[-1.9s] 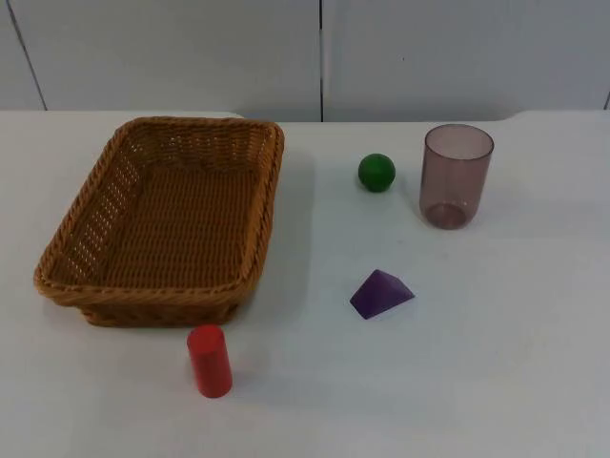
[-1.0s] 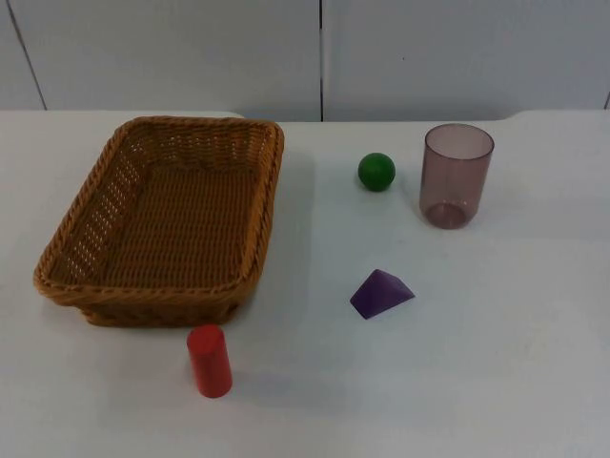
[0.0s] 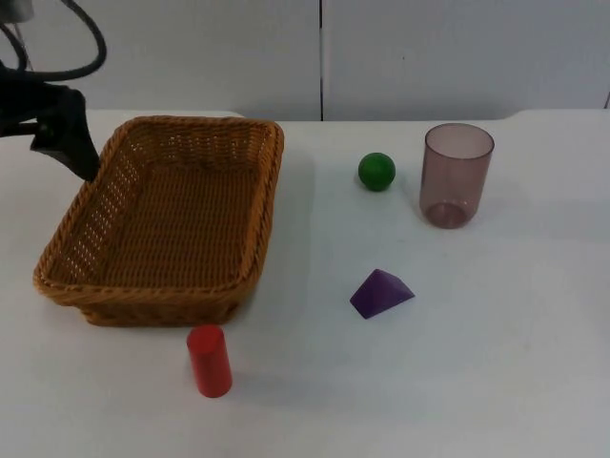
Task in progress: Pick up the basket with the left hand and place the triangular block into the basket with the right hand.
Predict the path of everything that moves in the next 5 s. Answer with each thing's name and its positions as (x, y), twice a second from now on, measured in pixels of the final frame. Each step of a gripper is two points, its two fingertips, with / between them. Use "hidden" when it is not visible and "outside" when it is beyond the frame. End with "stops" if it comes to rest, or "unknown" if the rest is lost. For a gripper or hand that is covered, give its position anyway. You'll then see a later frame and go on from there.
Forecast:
brown wicker basket: (164, 220) (163, 216) (162, 212) (125, 196) (103, 220) (108, 252) (112, 254) (114, 248) stops
left gripper: (91, 179)/(0, 191) (99, 192)/(41, 198) (107, 204)/(81, 206) (57, 192)/(43, 193) (13, 215)/(3, 217) (6, 248)/(0, 251) (8, 253)/(0, 256) (12, 248)/(0, 252) stops
right gripper: outside outside outside outside outside outside outside (508, 195)/(498, 181) (425, 235)/(413, 223) (406, 267)/(394, 240) (403, 297)/(392, 250)

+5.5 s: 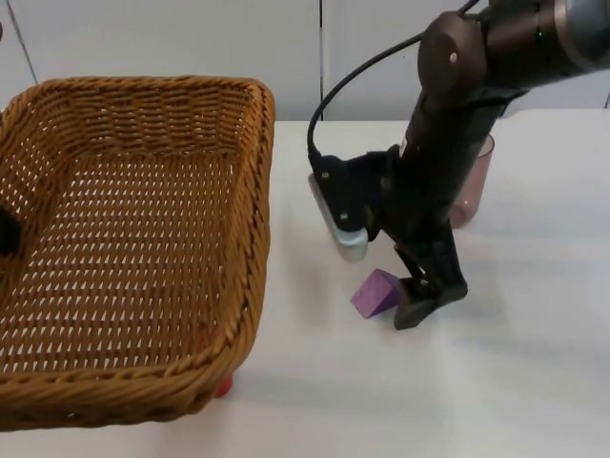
brown wicker basket: (114, 248) (114, 248) (114, 247) (113, 246) (113, 246) (113, 246) (113, 246) (113, 246) (134, 187) (178, 143) (200, 162)
purple triangular block: (380, 294) (382, 295) (429, 240) (498, 124) (382, 30) (205, 113) (182, 176) (187, 194) (207, 143) (237, 112) (244, 139)
left gripper: (14, 251)/(0, 255) (14, 251)/(0, 255) (14, 250)/(0, 254) (13, 248)/(0, 252) (13, 248)/(0, 252) (13, 248)/(0, 252) (13, 248)/(0, 252) (13, 248)/(0, 251) (47, 194)/(34, 198) (114, 152)/(101, 155) (155, 158)/(119, 172)
right gripper: (400, 326)/(391, 260) (391, 321)/(377, 279) (430, 259)/(426, 230) (483, 137)/(498, 117) (362, 37)/(386, 20) (184, 123)/(213, 102) outside outside outside outside outside

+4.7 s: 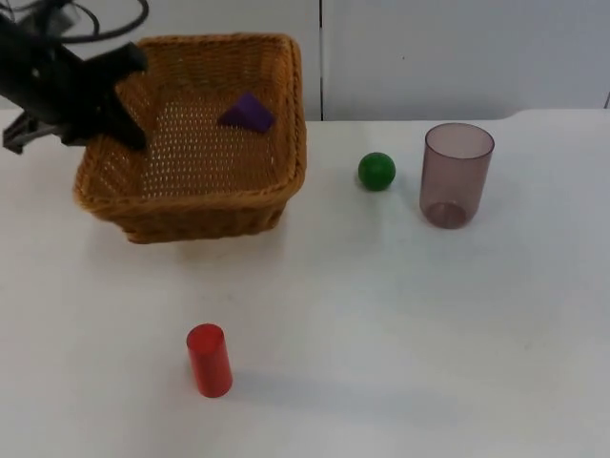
brown wicker basket: (197, 138) (202, 177) (203, 185) stops
purple triangular block: (247, 114) (243, 156) (242, 165) stops
left gripper: (143, 148)/(131, 151) (164, 165)/(111, 186) (161, 148)/(81, 165) (126, 102)/(36, 113) outside outside outside outside outside outside outside

